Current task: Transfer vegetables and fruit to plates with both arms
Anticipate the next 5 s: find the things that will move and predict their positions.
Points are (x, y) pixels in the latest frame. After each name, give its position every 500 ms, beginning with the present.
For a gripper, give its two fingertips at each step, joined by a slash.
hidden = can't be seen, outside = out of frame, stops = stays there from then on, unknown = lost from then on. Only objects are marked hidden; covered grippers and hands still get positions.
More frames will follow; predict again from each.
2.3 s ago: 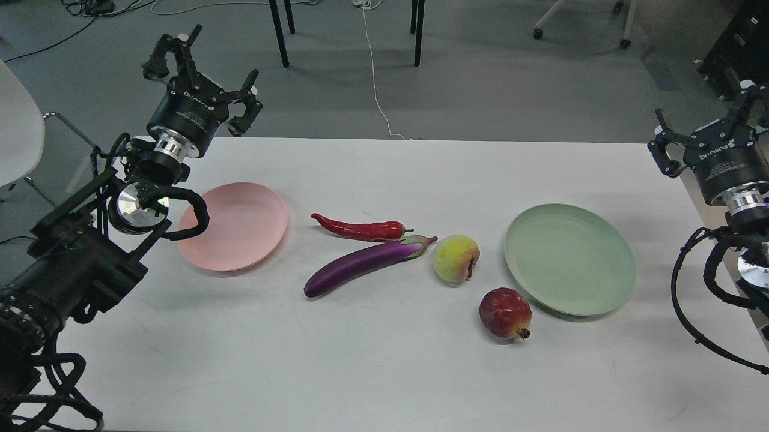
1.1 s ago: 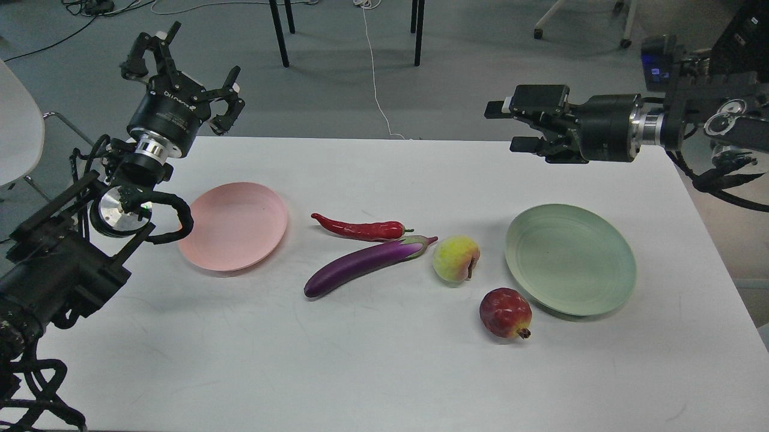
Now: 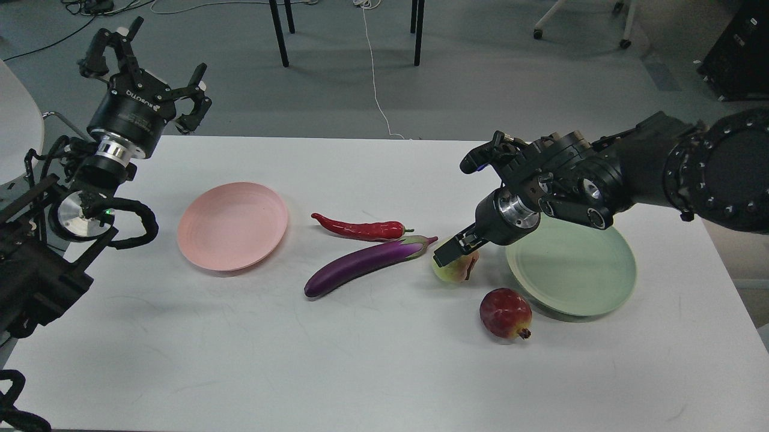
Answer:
yellow-green peach: (454, 259) (447, 242) (538, 236) (582, 249) (590, 255) (594, 256) (594, 256) hidden (594, 256) stops
dark red pomegranate: (505, 313) (505, 313) (505, 313) (505, 313) (505, 313) (504, 322) (507, 334) (508, 317) (519, 281) (548, 261) (548, 229)
robot's left gripper: (142, 22)/(202, 63) (135, 27)/(195, 67) (119, 21)/(181, 64) (122, 19)/(185, 62) (121, 19)/(183, 62) (123, 21)/(185, 63) (112, 17)/(175, 60) (106, 24)/(170, 66) (104, 22)/(168, 65) (107, 22)/(170, 64) (116, 23)/(178, 67)
robot's right gripper: (439, 261)/(474, 242) (443, 262)/(467, 249) (527, 234)/(555, 226) (571, 262)/(608, 254) (547, 235)/(585, 228) (475, 285)/(511, 271) (482, 324)/(516, 303) (497, 339)/(519, 323) (506, 268)/(529, 255) (540, 263)/(578, 248) (512, 223)/(550, 215)

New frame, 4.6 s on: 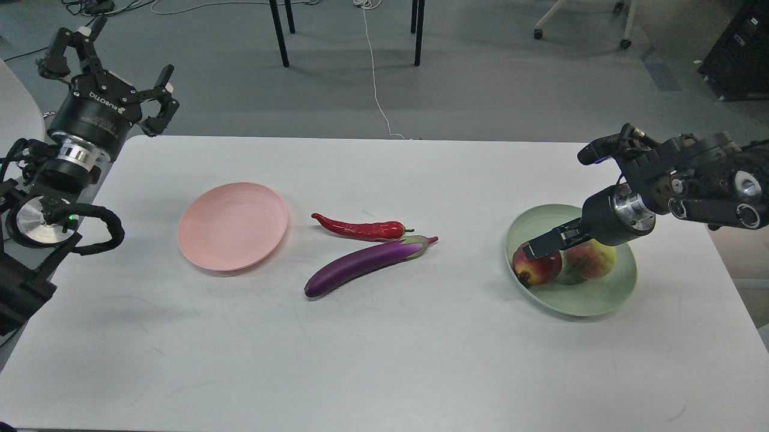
dark red pomegranate: (537, 263) (553, 216) (566, 217) stops
purple eggplant: (367, 262) (367, 262) (367, 262) (367, 262) (367, 262) (338, 248) (290, 224) (242, 212) (233, 216) stops
robot's left gripper: (105, 22)/(169, 65) (143, 22)/(200, 69) (316, 80)/(313, 121) (390, 250)/(359, 224) (378, 281)/(359, 252) (367, 271)/(358, 259) (357, 234)/(352, 228) (241, 219)/(230, 210) (245, 234)/(210, 209) (297, 203)/(263, 175) (377, 244)/(354, 208)
robot's right gripper: (529, 255)/(567, 242) (505, 166)/(543, 170) (598, 7)/(584, 63) (720, 68)/(663, 114) (742, 151)/(681, 183) (753, 150)/(690, 181) (762, 147)/(698, 178) (760, 145)/(696, 176) outside/(707, 174) outside/(707, 177) outside/(709, 180)

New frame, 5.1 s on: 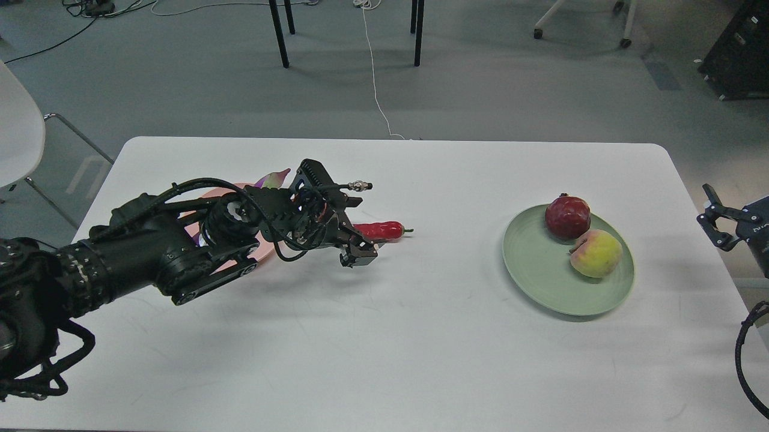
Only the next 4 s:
red chili pepper: (363, 229) (363, 230) (369, 235) (381, 246) (321, 207) (257, 229) (249, 234) stops
robot's left gripper: (380, 246)/(358, 212) (372, 250)/(358, 229) (381, 255)/(373, 242) (380, 257)/(377, 252) (321, 211)/(318, 207) (260, 236)/(253, 229) (277, 243)/(249, 214) (277, 33)/(266, 71) outside/(252, 33)
robot's right gripper: outside/(709, 183) outside/(714, 189) outside/(715, 189) outside/(720, 188) outside/(722, 186) outside/(723, 180) outside/(723, 181) outside/(728, 161) outside/(718, 83)

